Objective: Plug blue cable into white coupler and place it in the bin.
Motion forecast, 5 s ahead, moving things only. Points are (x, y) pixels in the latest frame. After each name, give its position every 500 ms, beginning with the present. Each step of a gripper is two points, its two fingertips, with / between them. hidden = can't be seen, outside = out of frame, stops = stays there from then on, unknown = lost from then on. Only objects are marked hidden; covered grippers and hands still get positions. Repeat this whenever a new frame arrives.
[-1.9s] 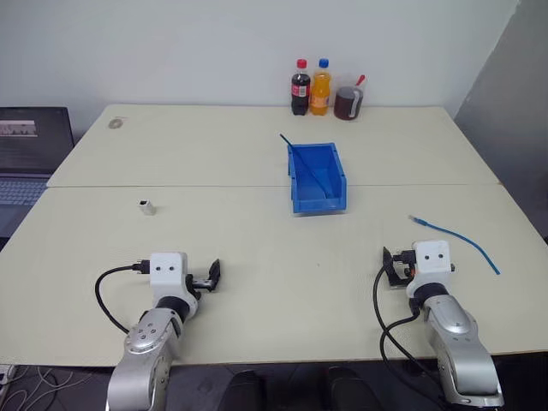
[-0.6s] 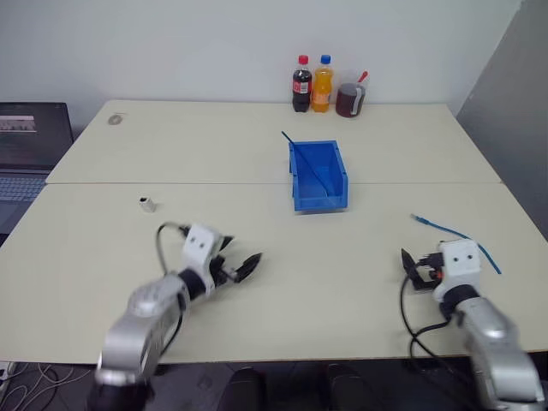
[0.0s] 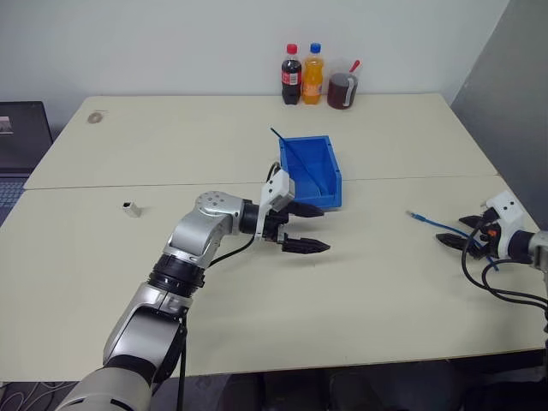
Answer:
blue ethernet cable: (462, 234) (462, 234) (450, 238) (384, 246) (327, 244) (305, 239) (311, 238) (311, 239) (324, 229) (341, 216) (351, 210)
white coupler: (131, 210) (136, 207) (136, 207) (130, 209) (131, 208) (134, 207) (144, 201) stops
left gripper: (325, 213)/(330, 247) (326, 222)/(331, 255) (327, 221)/(333, 253) (254, 266)/(269, 299) (213, 294)/(245, 315) (210, 286)/(247, 301) (222, 240)/(245, 265) (260, 236)/(264, 257) (278, 239)/(279, 253) (292, 243)/(294, 251) (299, 247)/(301, 251)
right gripper: (435, 235)/(458, 219) (430, 232)/(444, 223) (438, 230)/(439, 228) (367, 243)/(368, 240) (308, 245)/(308, 243) (291, 254)/(289, 236) (318, 274)/(317, 235) (346, 280)/(355, 246) (336, 265)/(346, 241) (318, 245)/(326, 231) (308, 235)/(311, 228)

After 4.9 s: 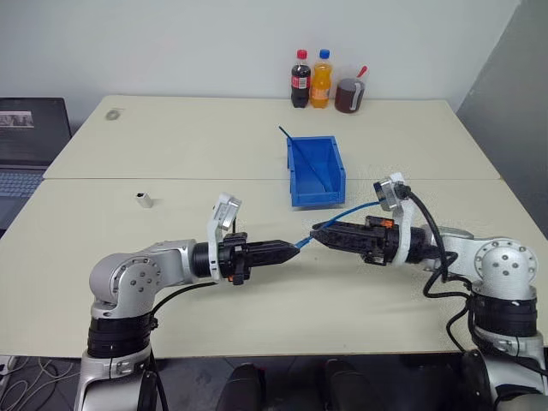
blue ethernet cable: (350, 210) (352, 212) (354, 211) (359, 201) (368, 191) (372, 188) (377, 186) (381, 185) (382, 186) (370, 181) (339, 197)
white coupler: (143, 199) (142, 200) (141, 200) (141, 200) (141, 200) (141, 199) (141, 198) (141, 198) (144, 197) (222, 228) (283, 251)
left gripper: (298, 247)/(301, 251) (302, 247)/(304, 251) (305, 245)/(308, 249) (292, 241)/(298, 251) (234, 224)/(257, 240) (197, 213)/(223, 226) (159, 202)/(190, 211) (138, 196)/(165, 200) (142, 195)/(158, 198) (222, 225)/(229, 234) (287, 247)/(289, 261)
right gripper: (309, 234)/(312, 226) (305, 240)/(307, 235) (304, 243)/(305, 240) (308, 235)/(310, 231) (316, 221)/(318, 218) (320, 218)/(322, 215) (323, 216)/(326, 212) (326, 214)/(329, 210) (328, 213)/(331, 210) (319, 213)/(321, 210) (296, 235)/(299, 231)

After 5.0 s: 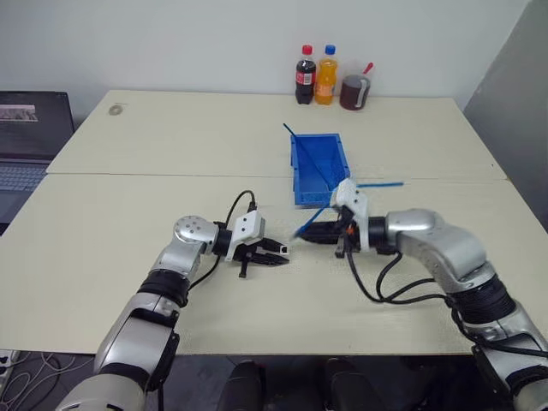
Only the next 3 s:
blue ethernet cable: (339, 197) (328, 206) (321, 203) (308, 198) (322, 184) (347, 156) (357, 145)
white coupler: (283, 251) (286, 249) (287, 249) (287, 249) (292, 238) (309, 203) (318, 187)
left gripper: (287, 247)/(289, 261) (289, 245)/(292, 258) (289, 245)/(292, 258) (289, 245)/(292, 258) (281, 233)/(287, 253) (262, 210)/(282, 232) (249, 203)/(277, 223)
right gripper: (296, 235)/(299, 231) (293, 243)/(295, 239) (291, 244)/(293, 240) (289, 245)/(290, 240) (298, 228)/(300, 224) (316, 187)/(318, 183) (323, 164)/(325, 160)

